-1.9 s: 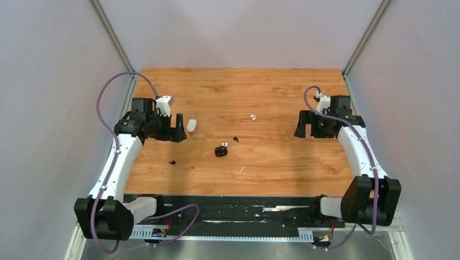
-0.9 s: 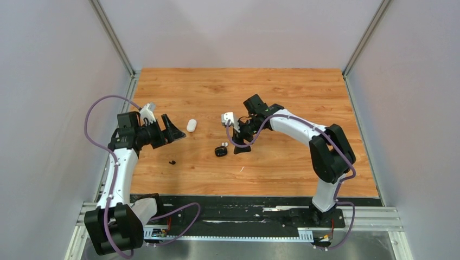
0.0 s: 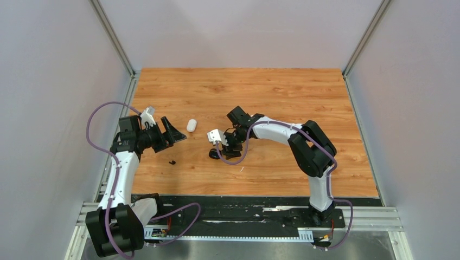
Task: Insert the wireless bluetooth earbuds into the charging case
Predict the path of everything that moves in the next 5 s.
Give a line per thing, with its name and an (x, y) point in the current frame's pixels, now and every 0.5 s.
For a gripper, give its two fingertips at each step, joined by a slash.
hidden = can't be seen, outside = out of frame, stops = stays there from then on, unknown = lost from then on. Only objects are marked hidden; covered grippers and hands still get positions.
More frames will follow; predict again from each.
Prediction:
black charging case: (215, 154) (215, 154) hidden hidden hidden (214, 151) (214, 151) (215, 145) (214, 142) stops
robot's left gripper: (173, 143)/(185, 136) (173, 144)/(185, 137) (173, 145)/(185, 137) (173, 146)/(185, 137) (173, 146)/(185, 137) (175, 148)/(185, 139) (175, 148)/(186, 139) (188, 149)/(198, 143) (198, 143)/(206, 140) (206, 145)/(211, 143) (211, 141)/(212, 141)
robot's right gripper: (227, 158)/(224, 148) (213, 155)/(215, 142) (215, 158)/(220, 145) (215, 159)/(220, 146) (215, 160)/(221, 149) (218, 158)/(221, 151) (216, 160)/(219, 151) (220, 153)/(222, 145) (218, 148)/(220, 141) (214, 145)/(216, 138) (215, 146)/(216, 138)

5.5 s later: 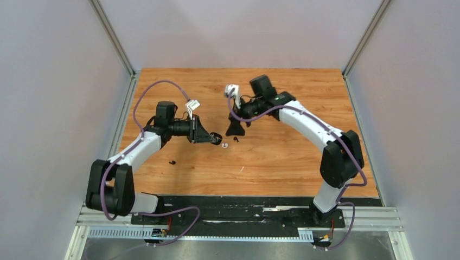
black charging case: (216, 139) (226, 130) (228, 124) (231, 125) (231, 129) stops
robot's left gripper: (214, 139)/(215, 140) (223, 130)/(224, 133) (225, 123)/(226, 127) (228, 124)/(229, 128) (229, 131)/(230, 135) (228, 129)/(228, 133) (228, 127)/(228, 131) (227, 127)/(228, 131) (227, 127)/(228, 131) (227, 131)/(228, 134) (228, 132)/(229, 135)
robot's right gripper: (226, 135)/(228, 120) (232, 132)/(230, 120) (233, 137)/(232, 127) (234, 132)/(234, 119) (230, 135)/(230, 119) (230, 131)/(231, 120) (230, 129)/(232, 118) (231, 129)/(233, 117) (232, 128)/(234, 117) (234, 122)/(237, 112) (234, 124)/(236, 115)

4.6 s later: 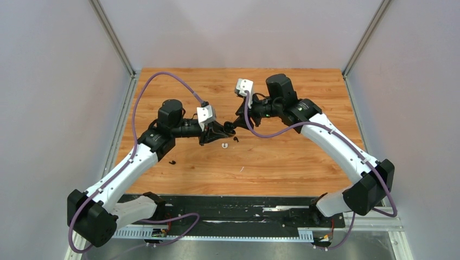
robot's left gripper: (228, 131)/(228, 135) (228, 131)/(229, 135) (229, 131)/(230, 134) (226, 126)/(230, 137) (223, 120)/(227, 126) (228, 125)/(231, 127) (229, 128)/(231, 130) stops
robot's right gripper: (234, 123)/(236, 114) (234, 125)/(236, 116) (234, 127)/(235, 125) (237, 126)/(237, 125) (239, 126)/(239, 125) (236, 129)/(235, 127) (234, 128)/(234, 126) stops

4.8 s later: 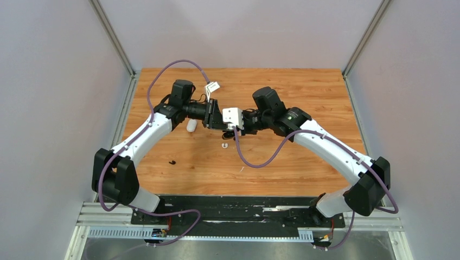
black charging case: (229, 134) (228, 135) (228, 135) (228, 135) (228, 135) (228, 135) (225, 136) (210, 140) (209, 144) (209, 147) (209, 150)
robot's left gripper: (230, 128)/(232, 129) (230, 127)/(232, 128) (230, 129)/(231, 130) (229, 129)/(231, 131) (229, 130)/(230, 131) (230, 130)/(231, 131) (226, 131)/(227, 133) (211, 137)/(212, 138) (208, 141)/(209, 142) (208, 142)/(209, 143) (208, 146)/(209, 147)
robot's right gripper: (232, 128)/(232, 127) (232, 130)/(231, 129) (232, 130)/(232, 129) (232, 130)/(232, 129) (231, 130)/(231, 129) (232, 131)/(232, 127) (243, 121)/(245, 108) (242, 141)/(243, 136) (239, 142)/(240, 136) (237, 140)/(238, 135) (234, 138)/(234, 133)

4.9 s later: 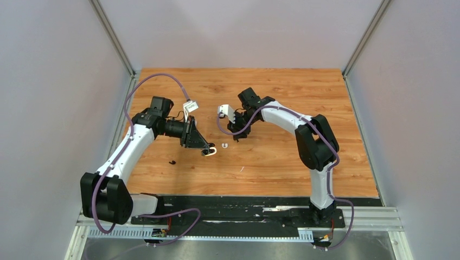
black charging case: (209, 150) (209, 151) (208, 151) (208, 151) (208, 151) (209, 151) (210, 143) (214, 136) (219, 130) (222, 128) (223, 128)
robot's left gripper: (208, 145)/(209, 147) (208, 147)/(208, 148) (208, 147)/(208, 148) (208, 146)/(208, 148) (208, 146)/(208, 148) (208, 146)/(209, 148) (208, 141)/(209, 143) (218, 129)/(219, 130) (219, 125)/(221, 125) stops
robot's right gripper: (234, 139)/(235, 133) (233, 139)/(233, 133) (234, 141)/(234, 135) (235, 142)/(235, 137) (235, 141)/(235, 137) (235, 139)/(235, 137) (238, 131)/(238, 129) (228, 122)/(228, 121) stops

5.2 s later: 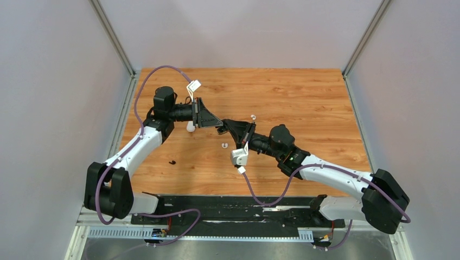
black charging case: (223, 128) (222, 128) (223, 128) (223, 128) (223, 128) (223, 128) (223, 129) (223, 130) (223, 135) (224, 139) (224, 141)
robot's left gripper: (222, 123)/(223, 123) (222, 123)/(223, 123) (222, 124)/(223, 124) (223, 123)/(223, 123) (223, 124)/(223, 124) (223, 124)/(223, 123) (223, 123)/(223, 123) (222, 125)/(223, 125) (223, 132)/(223, 133) (224, 135)/(224, 137) (224, 136)/(224, 137)
robot's right gripper: (227, 123)/(227, 122) (227, 125)/(227, 124) (227, 126)/(227, 124) (228, 126)/(227, 124) (227, 129)/(227, 125) (227, 130)/(226, 122) (228, 134)/(227, 120) (230, 132)/(233, 111) (227, 139)/(228, 127) (225, 139)/(226, 132) (225, 137)/(226, 134)

